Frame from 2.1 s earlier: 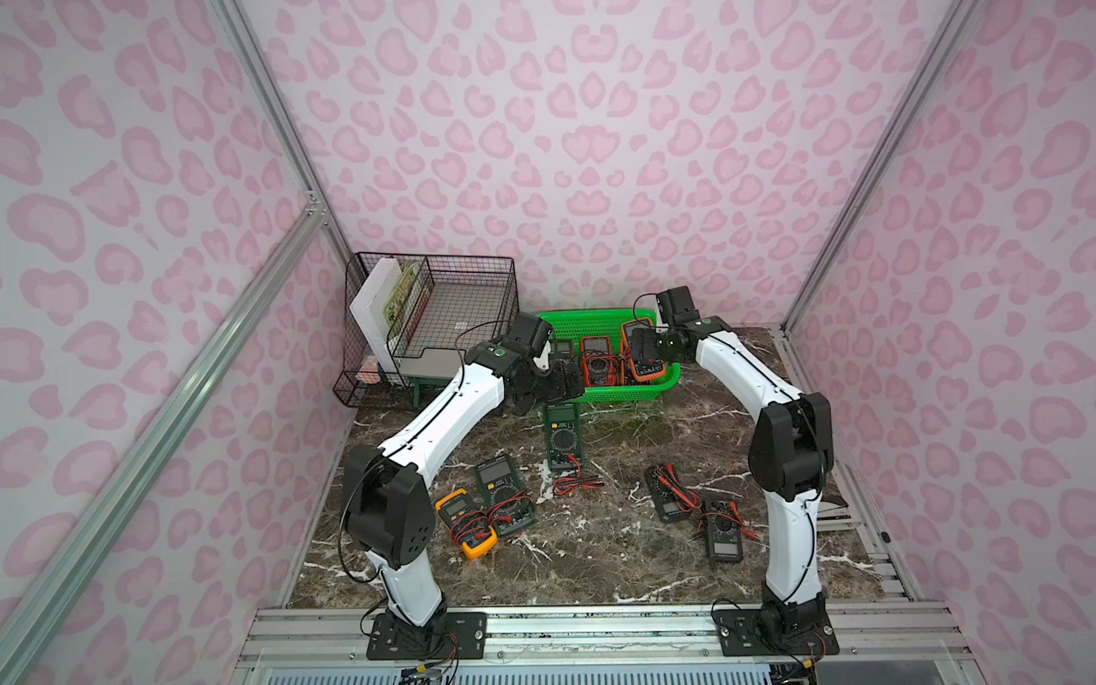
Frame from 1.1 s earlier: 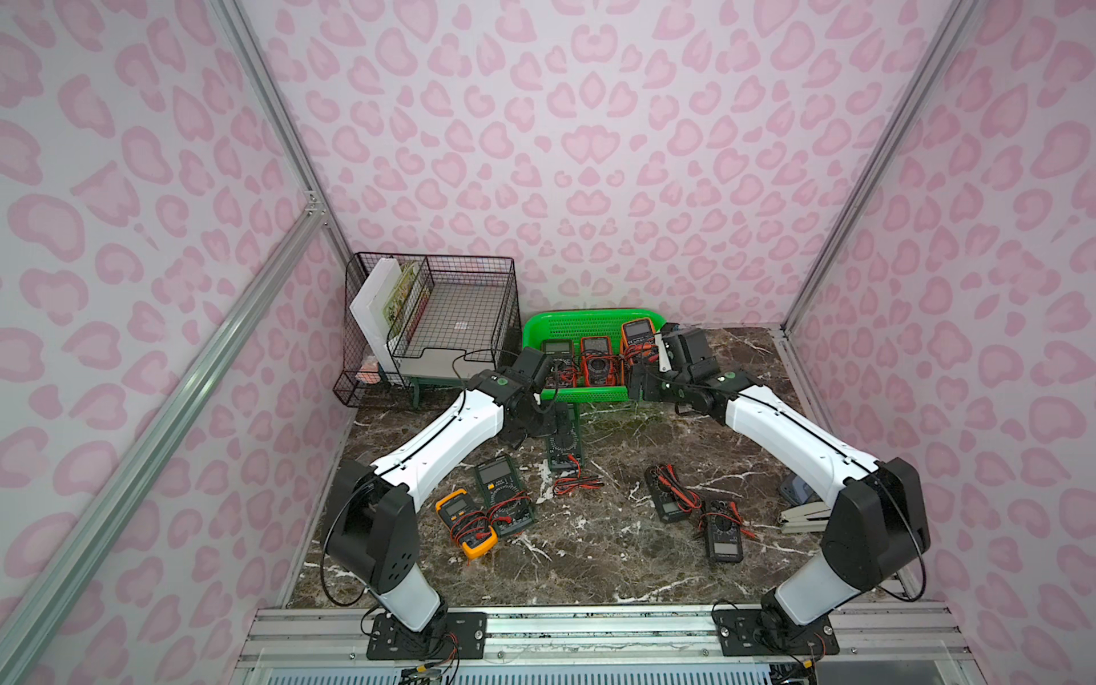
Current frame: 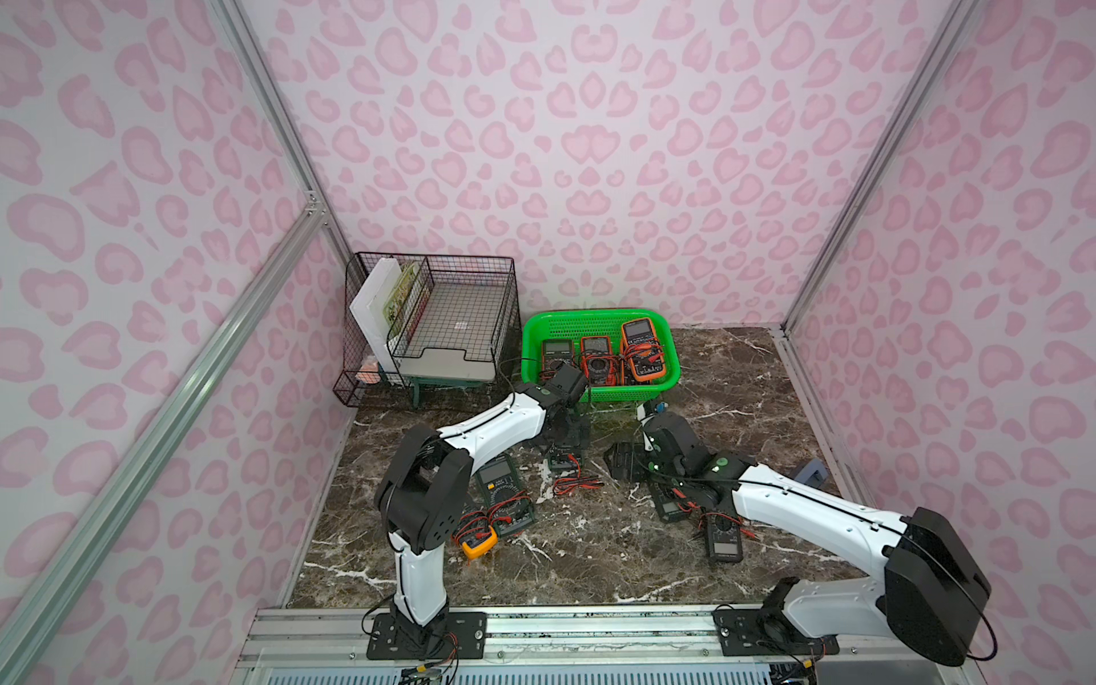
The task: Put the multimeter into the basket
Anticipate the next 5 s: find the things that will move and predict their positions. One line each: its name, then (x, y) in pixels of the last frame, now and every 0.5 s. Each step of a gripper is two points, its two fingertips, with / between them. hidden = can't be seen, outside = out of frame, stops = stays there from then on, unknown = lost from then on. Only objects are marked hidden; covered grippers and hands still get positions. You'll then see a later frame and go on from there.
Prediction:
dark green multimeter: (563, 438) (563, 438) (563, 438) (563, 440) (564, 442) (566, 440) (574, 420) (582, 387) (581, 354) (579, 336) (583, 329)
left gripper: (548, 444)/(587, 442) (547, 445)/(591, 443) (546, 447)/(592, 445) (546, 449)/(588, 448) (547, 451)/(586, 451) (549, 449)/(588, 449) (555, 428)/(594, 430) (563, 396)/(603, 397) (562, 363)/(601, 365) (560, 344)/(599, 346) (564, 337)/(602, 339)
right gripper: (610, 454)/(613, 478) (609, 450)/(612, 474) (610, 445)/(613, 471) (614, 442)/(616, 466) (618, 436)/(620, 460) (626, 426)/(628, 450) (631, 418)/(633, 440) (634, 418)/(635, 440) (641, 414)/(642, 437) (649, 409)/(649, 432) (656, 403)/(655, 425)

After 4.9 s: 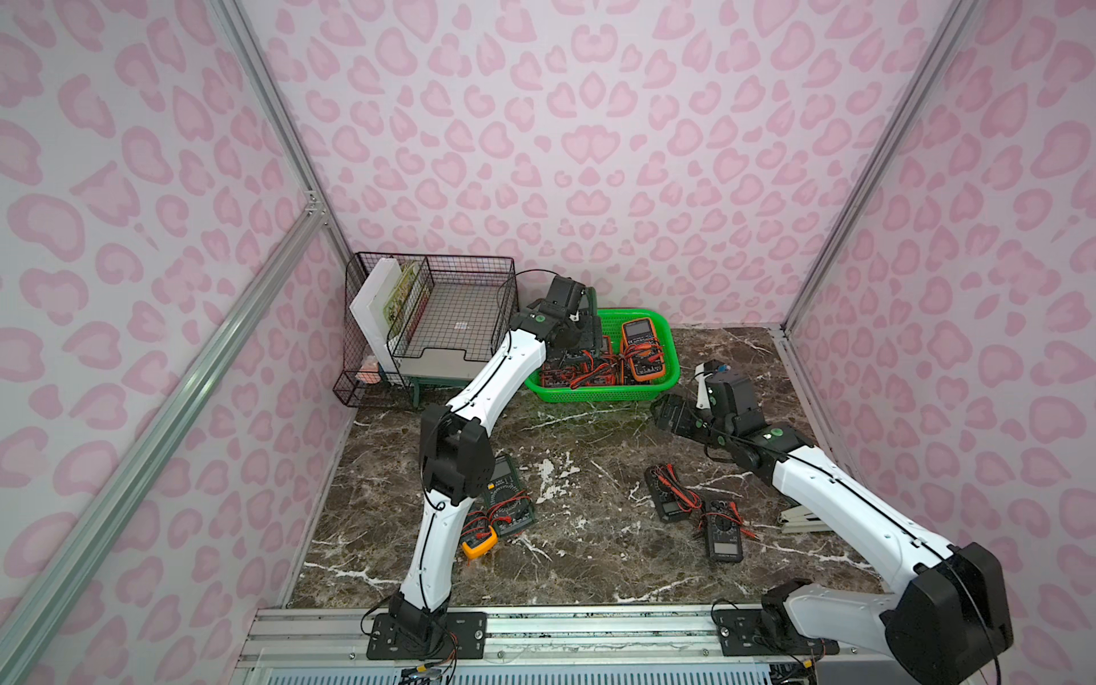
dark green multimeter: (582, 329) (590, 327) (594, 333) (597, 339) (600, 345) stops
left gripper: (563, 337)/(601, 339) (571, 337)/(607, 339) (575, 343)/(609, 345) (579, 349)/(612, 351) (582, 354)/(615, 356) (584, 356)/(621, 358) (582, 355)/(626, 356) (578, 354)/(621, 353) (559, 375)/(598, 374) (535, 408)/(573, 406) (513, 444)/(551, 440)
right gripper: (656, 402)/(654, 425) (659, 405)/(657, 428) (658, 407)/(656, 430) (658, 408)/(657, 430) (659, 409)/(657, 431) (659, 409)/(658, 432) (659, 409)/(658, 432) (660, 411)/(658, 433) (662, 420)/(660, 442) (663, 428)/(662, 450) (651, 439)/(653, 462)

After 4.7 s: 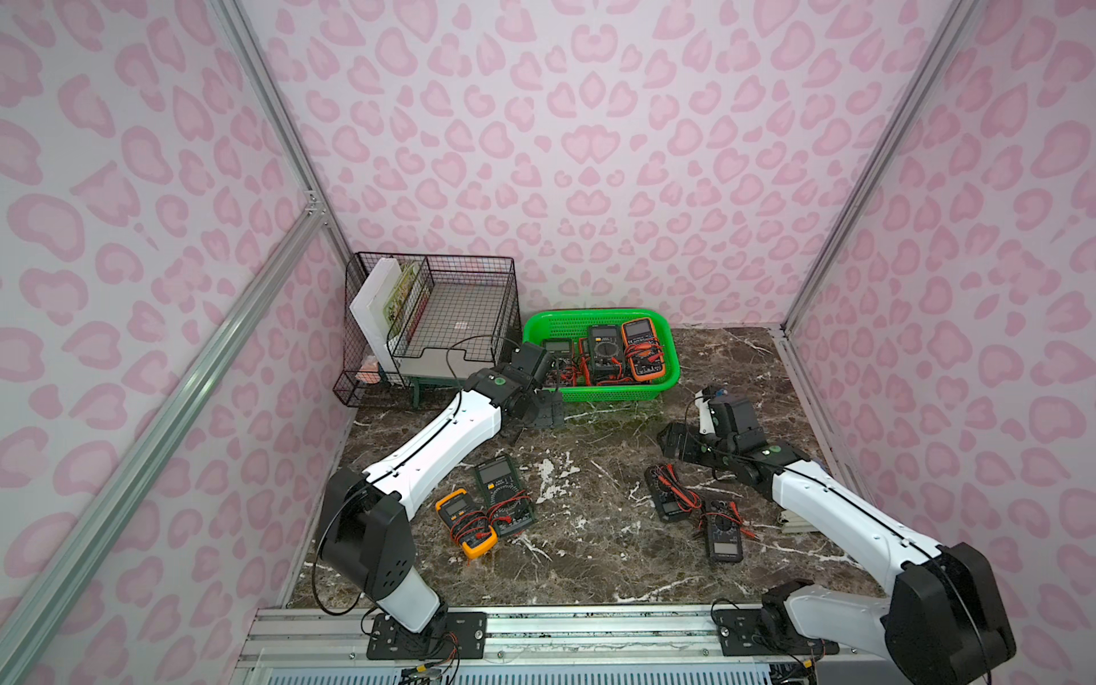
dark grey multimeter: (505, 495) (505, 495) (505, 495) (505, 495) (505, 495) (506, 495) (510, 494) (519, 486) (528, 467) (539, 444) (553, 405)
left gripper: (524, 425)/(562, 421) (505, 457)/(545, 452) (495, 479)/(537, 471) (489, 491)/(536, 480) (486, 495)/(533, 482) (485, 497)/(530, 484) (490, 494)/(532, 484) (499, 482)/(540, 476) (509, 462)/(550, 458) (521, 438)/(562, 435) (536, 400)/(576, 399)
right gripper: (663, 432)/(663, 454) (644, 444)/(647, 468) (620, 452)/(624, 476) (615, 454)/(618, 478) (614, 453)/(618, 477) (612, 451)/(616, 475) (611, 447)/(614, 471) (610, 445)/(613, 469) (610, 444)/(614, 468) (613, 444)/(616, 468) (619, 441)/(621, 465)

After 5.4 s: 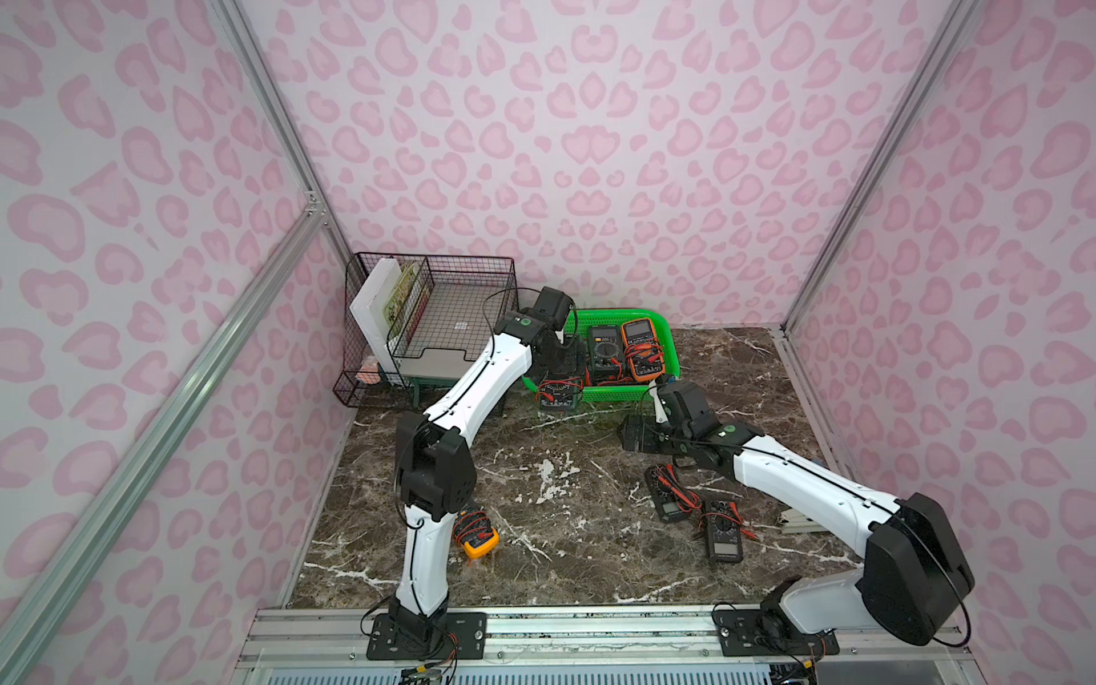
dark grey multimeter: (560, 373) (563, 351) (563, 349) (563, 351) (560, 356) stops
left gripper: (541, 370)/(581, 370) (544, 348)/(584, 349) (545, 345)/(585, 347) (544, 348)/(584, 350) (543, 353)/(581, 354) (539, 352)/(583, 354) (540, 372)/(582, 372) (541, 399)/(579, 396) (527, 419)/(565, 413) (494, 458)/(532, 449) (466, 491)/(509, 480)
right gripper: (623, 426)/(625, 449) (627, 415)/(628, 437) (627, 413)/(628, 435) (627, 416)/(629, 439) (631, 422)/(632, 444) (635, 426)/(637, 449) (639, 432)/(641, 455) (644, 438)/(646, 461) (646, 445)/(648, 469) (632, 459)/(636, 483) (612, 453)/(616, 477)

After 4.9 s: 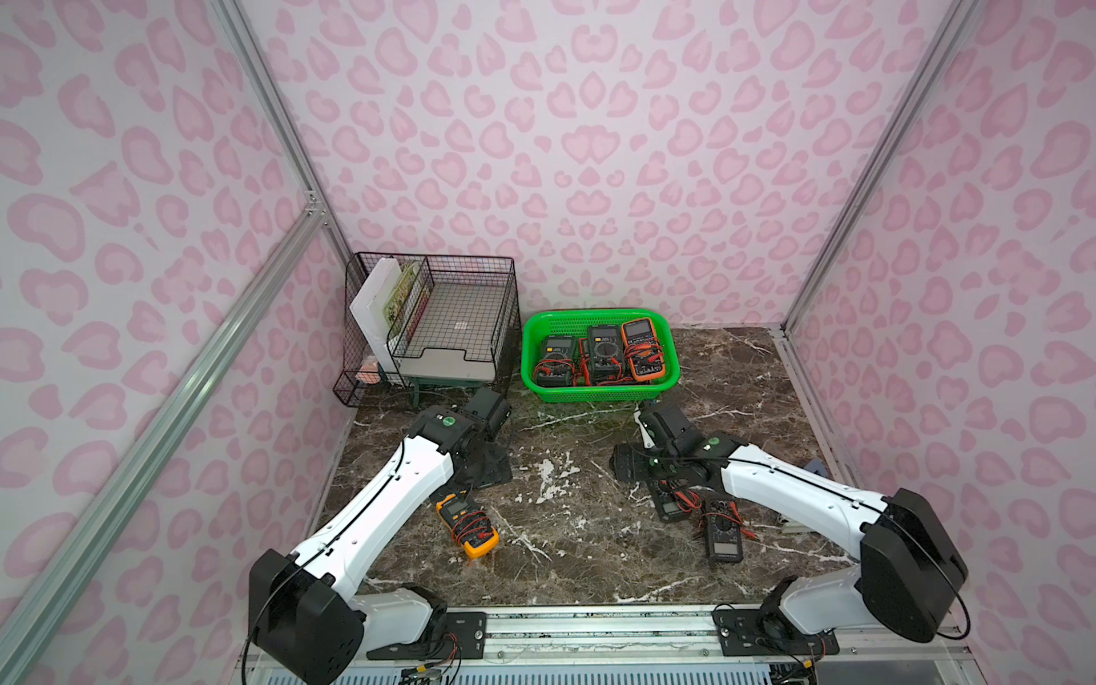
yellow multimeter: (468, 524) (468, 524) (468, 524) (468, 524) (468, 524) (468, 524) (470, 523) (479, 500) (503, 474) (530, 444) (552, 413)
left gripper: (469, 486)/(510, 476) (455, 509)/(502, 495) (452, 517)/(502, 502) (448, 526)/(505, 509) (446, 535)/(503, 518) (447, 538)/(501, 521) (451, 535)/(497, 523) (460, 512)/(505, 503) (484, 485)/(526, 481) (512, 454)/(553, 452) (533, 423)/(574, 422)
right gripper: (615, 454)/(618, 478) (601, 449)/(606, 474) (601, 454)/(606, 478) (600, 454)/(605, 479) (595, 449)/(602, 475) (592, 445)/(599, 469) (591, 439)/(598, 463) (589, 433)/(596, 457) (596, 419)/(603, 442) (608, 410)/(614, 433) (614, 407)/(619, 429)

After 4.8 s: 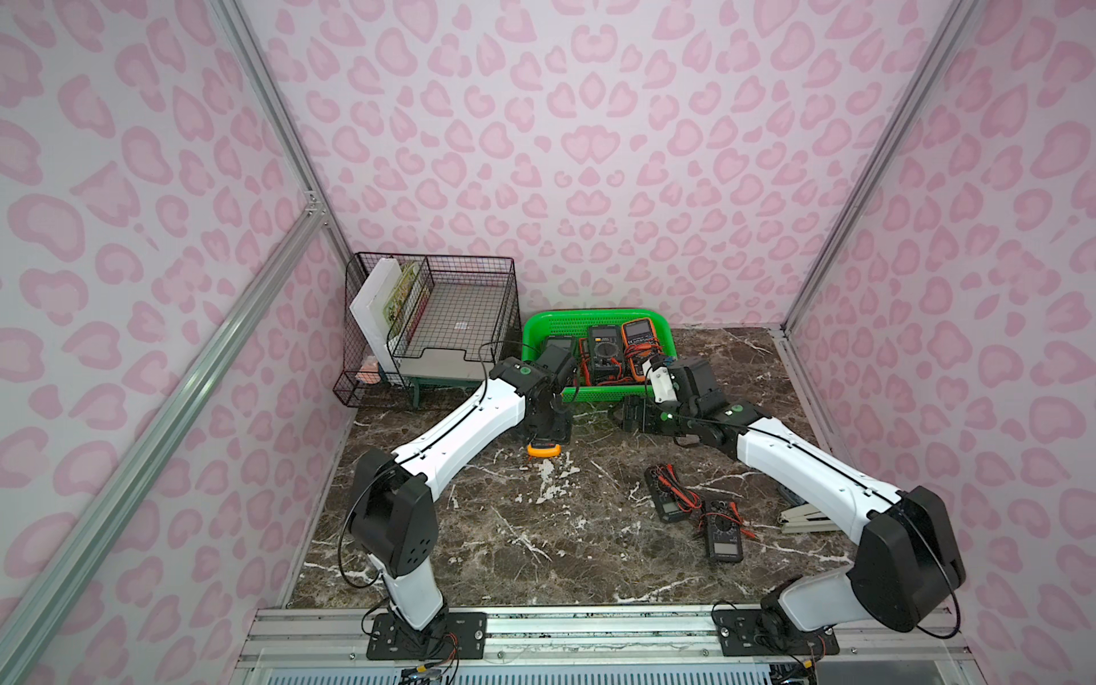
yellow multimeter: (546, 425) (561, 395) (563, 371) (562, 353) (562, 345) (560, 348) stops
left gripper: (528, 435)/(569, 433) (542, 404)/(582, 405) (544, 380)/(582, 381) (543, 361)/(581, 361) (544, 353)/(581, 353) (542, 357)/(579, 357) (540, 361)/(579, 361) (537, 361)/(582, 361) (537, 354)/(584, 354) (538, 363)/(582, 362) (538, 385)/(579, 383)
right gripper: (613, 408)/(618, 430) (616, 406)/(621, 429) (614, 399)/(621, 421) (612, 390)/(619, 411) (611, 387)/(617, 408) (610, 388)/(616, 409) (611, 391)/(618, 411) (612, 393)/(619, 414) (615, 397)/(622, 419) (621, 404)/(627, 426) (628, 412)/(633, 434)

